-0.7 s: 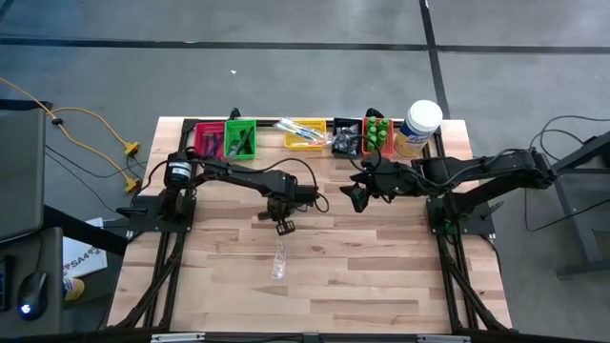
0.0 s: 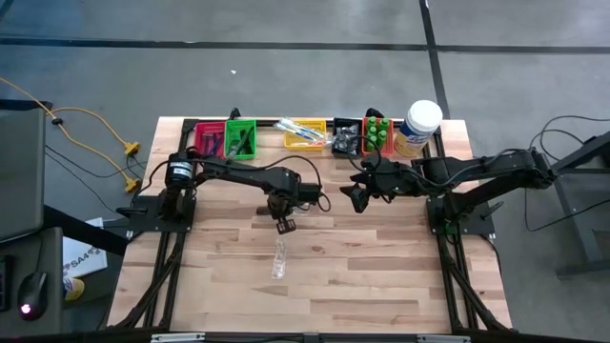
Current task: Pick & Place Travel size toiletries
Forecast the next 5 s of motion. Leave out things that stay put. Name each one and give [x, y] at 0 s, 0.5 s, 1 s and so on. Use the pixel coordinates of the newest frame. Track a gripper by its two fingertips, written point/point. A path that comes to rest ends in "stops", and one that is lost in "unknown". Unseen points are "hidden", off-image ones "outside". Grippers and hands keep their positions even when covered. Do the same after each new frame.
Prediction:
small dark toiletry item: [271, 211] [259, 188] [247, 165] [243, 155] [240, 149] stops
robot's left gripper: [277, 215]/[277, 215] [268, 206]/[268, 206] [257, 173]/[257, 173] [250, 142]/[250, 142] [248, 132]/[248, 132] [247, 138]/[248, 138] [239, 131]/[247, 133] [238, 131]/[245, 133] [254, 136]/[254, 136] [253, 132]/[253, 132] [262, 132]/[262, 132]
robot's right gripper: [340, 188]/[349, 179] [340, 188]/[349, 179] [340, 188]/[349, 178] [340, 188]/[349, 178] [340, 188]/[349, 178] [340, 188]/[349, 178] [341, 189]/[350, 179] [354, 182]/[363, 171] [353, 181]/[362, 170] stops

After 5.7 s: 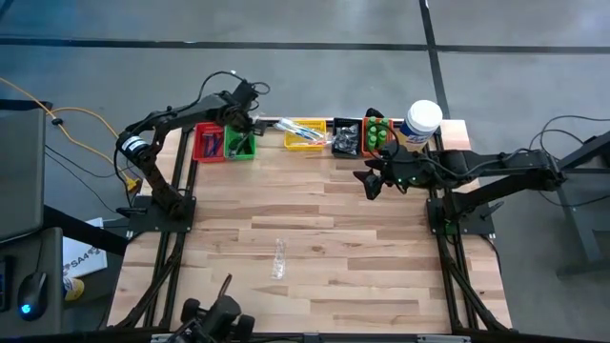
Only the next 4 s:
robot's left gripper: [248, 126]/[248, 126] [240, 141]/[240, 141] [244, 128]/[244, 128] [243, 154]/[243, 154] [229, 164]/[229, 164] [229, 172]/[229, 172] [235, 181]/[235, 181] stops
robot's right gripper: [353, 173]/[363, 163] [353, 173]/[363, 163] [354, 173]/[364, 163] [351, 183]/[357, 175] [372, 164]/[377, 160] [379, 171]/[382, 168] [375, 175]/[379, 170] [374, 180]/[378, 173] [374, 180]/[378, 173]

